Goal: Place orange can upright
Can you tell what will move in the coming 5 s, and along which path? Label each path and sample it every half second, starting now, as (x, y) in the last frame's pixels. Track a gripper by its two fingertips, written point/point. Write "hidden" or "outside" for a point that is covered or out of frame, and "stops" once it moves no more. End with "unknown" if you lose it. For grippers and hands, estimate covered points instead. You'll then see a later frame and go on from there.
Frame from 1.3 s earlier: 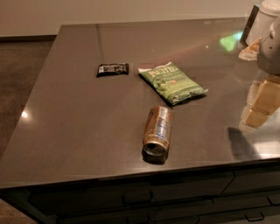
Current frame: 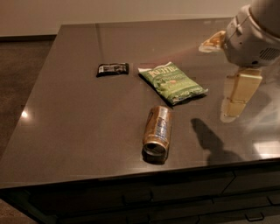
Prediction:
orange soda can: (157, 131) (157, 131) (157, 131) (157, 131) (157, 131) (157, 131) (157, 131) (158, 131) (156, 128) (152, 124) (147, 120)
robot gripper: (199, 49)/(225, 121) (178, 62)/(218, 127) (156, 75)/(211, 133) (139, 88)/(205, 138) (131, 102)/(201, 143) (125, 113)/(198, 147) (123, 119)/(196, 148) (137, 127)/(180, 147) (139, 125)/(170, 143) (137, 119)/(164, 139) (132, 112)/(155, 135)

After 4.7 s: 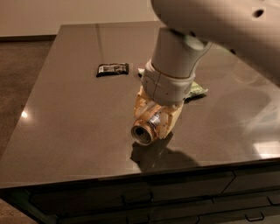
orange soda can: (151, 123) (145, 119) (138, 115) (131, 117) (123, 115) (120, 114) (121, 113) (120, 115) (118, 117) stops
robot gripper: (136, 116)/(162, 138) (130, 110)/(151, 133) (125, 103)/(140, 129) (121, 103)/(130, 129) (116, 101)/(120, 124) (117, 100)/(116, 121) (119, 99)/(117, 120) (119, 100)/(117, 123) (118, 101)/(115, 125) stops

